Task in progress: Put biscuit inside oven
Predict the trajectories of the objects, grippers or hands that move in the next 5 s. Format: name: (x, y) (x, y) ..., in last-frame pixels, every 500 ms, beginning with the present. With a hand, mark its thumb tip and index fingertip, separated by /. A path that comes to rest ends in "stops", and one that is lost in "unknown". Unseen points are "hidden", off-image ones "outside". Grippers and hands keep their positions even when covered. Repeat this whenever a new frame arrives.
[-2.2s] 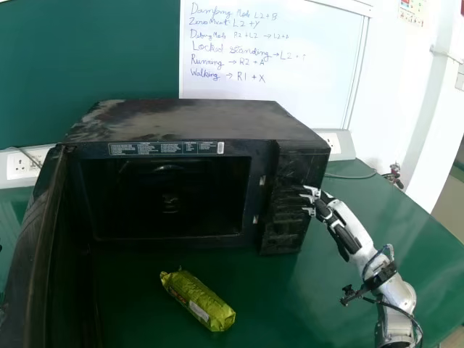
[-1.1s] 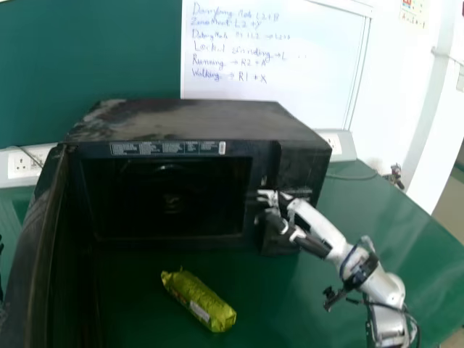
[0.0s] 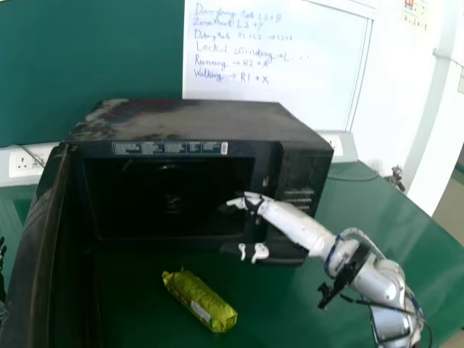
right robot hand: (220, 248)/(218, 209) (211, 260)/(210, 219) (205, 269)/(206, 230) (202, 281)/(207, 241) (200, 293)/(212, 252) (198, 303)/(216, 261) (192, 310)/(211, 263) (180, 316)/(199, 270) (179, 319)/(203, 276) (186, 314)/(209, 274) (195, 315)/(214, 277)

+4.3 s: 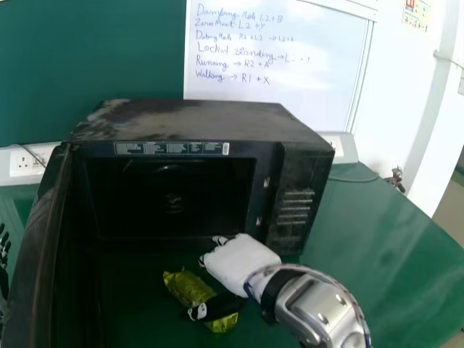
yellow-green biscuit packet: (199, 301) (199, 301) (199, 301) (195, 303) (191, 305) (190, 306) (187, 307) (186, 307) (188, 306) (190, 305) (192, 304)
right robot hand: (181, 315)/(206, 275) (194, 312)/(214, 274) (195, 319)/(215, 282) (190, 326)/(211, 289) (186, 332)/(207, 297) (187, 334)/(205, 299) (183, 332)/(199, 297) (179, 329)/(195, 294) (179, 326)/(196, 293) (178, 324)/(196, 292) (180, 318)/(198, 291)

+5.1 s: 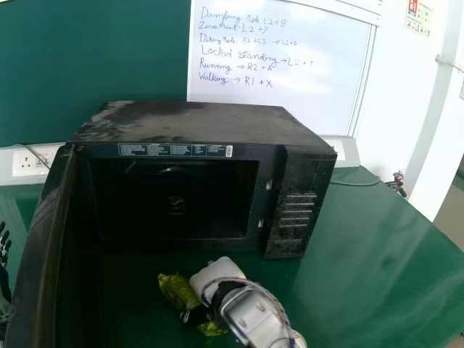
yellow-green biscuit packet: (192, 304) (191, 304) (191, 304) (191, 305) (191, 291) (188, 271) (186, 259) (183, 246) (180, 233) (183, 222) (186, 217)
black microwave oven door: (59, 265) (59, 265) (59, 265) (59, 265) (59, 265) (59, 265) (64, 263) (69, 261) stops
right robot hand: (181, 316)/(199, 291) (178, 313)/(198, 291) (177, 312)/(198, 291) (176, 313)/(199, 292) (175, 302)/(199, 279) (175, 281)/(197, 258) (172, 268)/(195, 246) (169, 255)/(193, 233) (166, 241)/(191, 220) (169, 230)/(194, 211) (174, 224)/(198, 206)

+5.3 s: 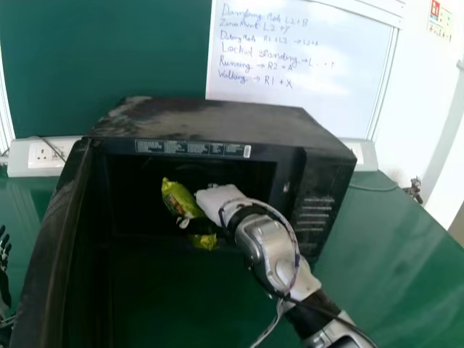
yellow-green biscuit packet: (188, 214) (191, 214) (188, 216) (185, 212) (182, 207) (182, 202) (183, 199) (184, 196) (183, 191) (182, 186) (181, 181)
right robot hand: (176, 220)/(201, 203) (179, 219)/(204, 204) (176, 221)/(200, 207) (172, 217)/(197, 203) (170, 212)/(194, 197) (170, 207)/(194, 193) (171, 204)/(195, 189) (171, 201)/(196, 186) (171, 196)/(196, 181) (169, 190)/(195, 176) (167, 184)/(194, 171)

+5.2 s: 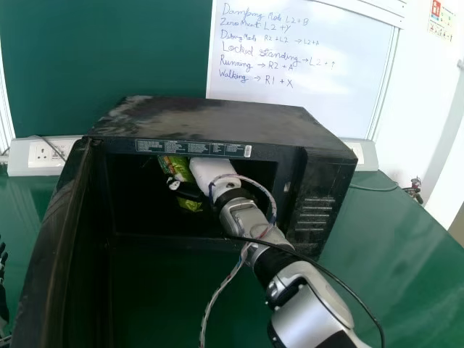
yellow-green biscuit packet: (181, 179) (178, 192) (175, 204) stops
right robot hand: (167, 182)/(194, 169) (165, 187)/(191, 167) (163, 191)/(189, 164) (157, 196)/(183, 167) (152, 201)/(176, 172) (153, 207)/(174, 175) (162, 212)/(179, 177) (175, 218)/(189, 179) (189, 225)/(200, 184) (208, 224)/(213, 188) (278, 195)/(269, 173)

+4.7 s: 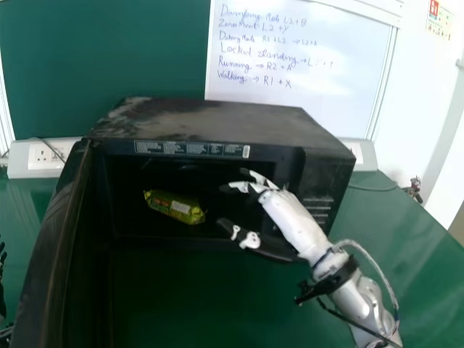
black microwave oven door: (69, 261) (69, 261) (69, 261) (69, 261) (69, 261) (70, 261) (71, 262) (86, 264) (157, 260) (186, 240) (193, 220)
right robot hand: (217, 220)/(219, 189) (318, 178)/(303, 163) (350, 173)/(330, 174) (366, 171)/(344, 173) (376, 170)/(353, 179) (379, 170)/(354, 184) (379, 170)/(354, 185) (379, 169)/(355, 185) (378, 168)/(354, 185) stops
left robot hand: (0, 278)/(6, 252) (0, 276)/(5, 249) (1, 271)/(9, 241) (2, 268)/(10, 236) (5, 270)/(27, 239) (17, 271)/(40, 240) (35, 272)/(51, 239) (52, 265)/(71, 236) (93, 255)/(113, 233) (110, 244)/(130, 223) (132, 228)/(148, 213)

